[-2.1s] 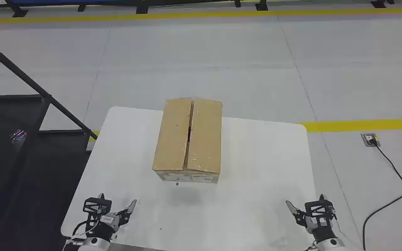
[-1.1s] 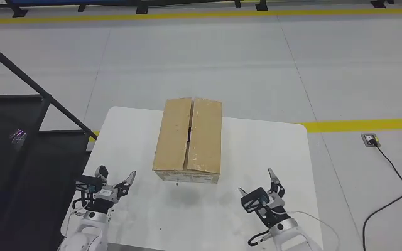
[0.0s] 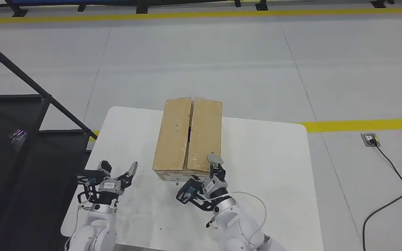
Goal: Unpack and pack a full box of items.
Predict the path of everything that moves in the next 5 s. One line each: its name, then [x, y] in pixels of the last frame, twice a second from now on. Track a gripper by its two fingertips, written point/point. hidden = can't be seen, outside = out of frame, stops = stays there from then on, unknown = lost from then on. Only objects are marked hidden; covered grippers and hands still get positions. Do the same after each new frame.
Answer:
cardboard box: [189, 141] [189, 140] [187, 143] [185, 148] [187, 150] [192, 152] [194, 152] [196, 151] [197, 150] [198, 150] [202, 149]
clear tape strip: hidden hidden hidden hidden hidden [181, 111] [177, 113] [175, 114] [174, 114] stops
robot's left gripper: [103, 162]/[138, 163] [103, 163]/[138, 164] [100, 162]/[135, 161] [111, 161]/[146, 163] [123, 162]/[157, 170] [142, 168]/[173, 185] [148, 173]/[177, 193] [163, 173]/[190, 197] [165, 172]/[192, 196] [168, 171]/[195, 196] [186, 172]/[211, 200]
robot's right gripper: [191, 178]/[214, 152] [192, 166]/[202, 156] [192, 164]/[193, 164] [193, 172]/[193, 172] [178, 200]/[202, 170] [181, 206]/[212, 170] [185, 205]/[216, 169] [189, 202]/[222, 167] [196, 198]/[230, 165] [198, 195]/[233, 163] [207, 194]/[244, 164]

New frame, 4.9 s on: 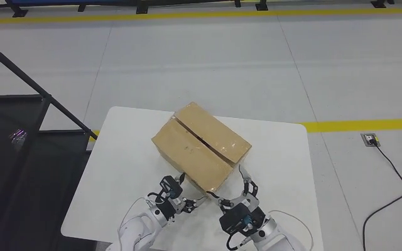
cardboard box: [201, 149] [204, 149] [204, 149] [205, 150] [205, 150] [205, 152] [206, 155] [207, 157] stops
clear tape strip: [173, 116] [174, 117] [174, 117] [174, 118] [174, 119] [173, 122] [170, 128] [167, 136] stops
robot's left gripper: [183, 172]/[208, 200] [176, 171]/[202, 199] [107, 162]/[141, 174] [113, 149]/[144, 159] [132, 127]/[160, 137] [141, 133]/[165, 148] [143, 141]/[166, 159] [146, 148]/[169, 169] [134, 147]/[158, 165] [133, 143]/[158, 160] [145, 154]/[165, 184]
robot's right gripper: [205, 195]/[242, 164] [213, 189]/[252, 162] [213, 189]/[248, 157] [211, 191]/[242, 156] [232, 199]/[260, 166] [244, 190]/[270, 168] [253, 175]/[274, 165] [253, 172]/[269, 159] [248, 162]/[255, 154] [254, 189]/[243, 166] [236, 249]/[231, 204]

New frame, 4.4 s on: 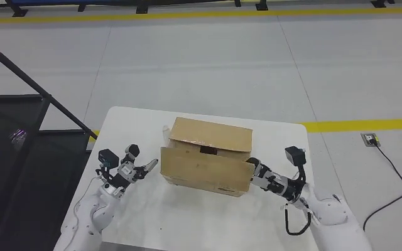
clear tape strip: [167, 136] [167, 136] [167, 136] [167, 136] [167, 136] [167, 136] [167, 137] [167, 138] [168, 139] [164, 142] [157, 146]
robot's left gripper: [134, 145]/[158, 162] [143, 150]/[164, 177] [147, 166]/[164, 196] [145, 165]/[164, 193] [147, 164]/[166, 193] [149, 164]/[168, 192] [142, 158]/[163, 184] [116, 139]/[147, 154] [144, 130]/[170, 149] [132, 126]/[162, 140] [117, 140]/[148, 150]
robot's right gripper: [253, 181]/[246, 162] [237, 239]/[232, 197] [238, 214]/[233, 184] [232, 179]/[232, 169] [231, 139]/[233, 146] [228, 102]/[241, 114] [226, 99]/[240, 113] [231, 114]/[239, 117] [248, 160]/[255, 147] [255, 165]/[257, 152] [231, 156]/[235, 149]

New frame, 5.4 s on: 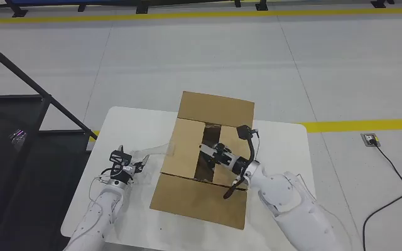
clear tape strip: [152, 150] [152, 150] [151, 150] [145, 150] [137, 152] [132, 151] [129, 150] [130, 152] [130, 154] stops
robot's left gripper: [119, 145]/[150, 156] [122, 147]/[152, 160] [109, 150]/[143, 165] [126, 152]/[158, 177] [118, 140]/[153, 158] [105, 150]/[138, 161] [105, 146]/[137, 158] [117, 125]/[153, 151] [190, 135]/[214, 158] [208, 155]/[227, 172] [217, 158]/[233, 173]
robot's right gripper: [200, 146]/[216, 148] [186, 147]/[205, 152] [179, 140]/[189, 148] [155, 136]/[170, 142] [143, 142]/[157, 146] [167, 154]/[176, 141] [173, 171]/[184, 149] [219, 171]/[222, 143] [278, 186]/[274, 161] [281, 187]/[277, 163] [281, 187]/[276, 164]

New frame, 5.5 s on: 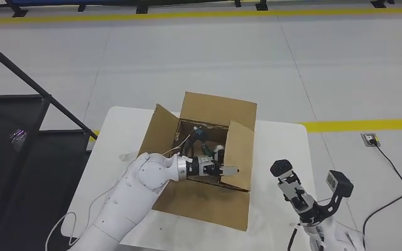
robot's left gripper: [225, 155]/[238, 172] [244, 154]/[261, 175] [256, 158]/[276, 180] [258, 156]/[276, 178] [261, 158]/[273, 182] [266, 167]/[283, 190] [268, 155]/[285, 179] [220, 121]/[233, 155] [107, 114]/[122, 139] [88, 132]/[101, 149] [88, 132]/[101, 149]
robot's right gripper: [282, 185]/[276, 161] [314, 192]/[305, 167] [324, 195]/[316, 173] [322, 193]/[313, 172] [320, 189]/[310, 169] [330, 196]/[320, 173] [331, 193]/[321, 167] [284, 167]/[294, 135] [202, 156]/[231, 137] [203, 156]/[232, 142] [213, 149]/[221, 145]

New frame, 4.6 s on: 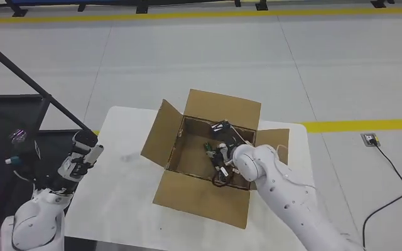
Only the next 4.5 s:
small spray can: [222, 149] [219, 146] [255, 126] [313, 144] [306, 161] [302, 171] stops
robot's left gripper: [88, 132]/[101, 149] [88, 132]/[101, 149] [103, 133]/[119, 152] [107, 133]/[123, 151] stops
robot's right gripper: [206, 155]/[232, 142] [212, 147]/[220, 143] [252, 121]/[264, 118] [311, 148]/[323, 148] [303, 165]/[313, 166] [296, 170]/[309, 171] [296, 159]/[334, 163] [243, 139]/[284, 123] [203, 162]/[232, 148] [214, 165]/[237, 157]

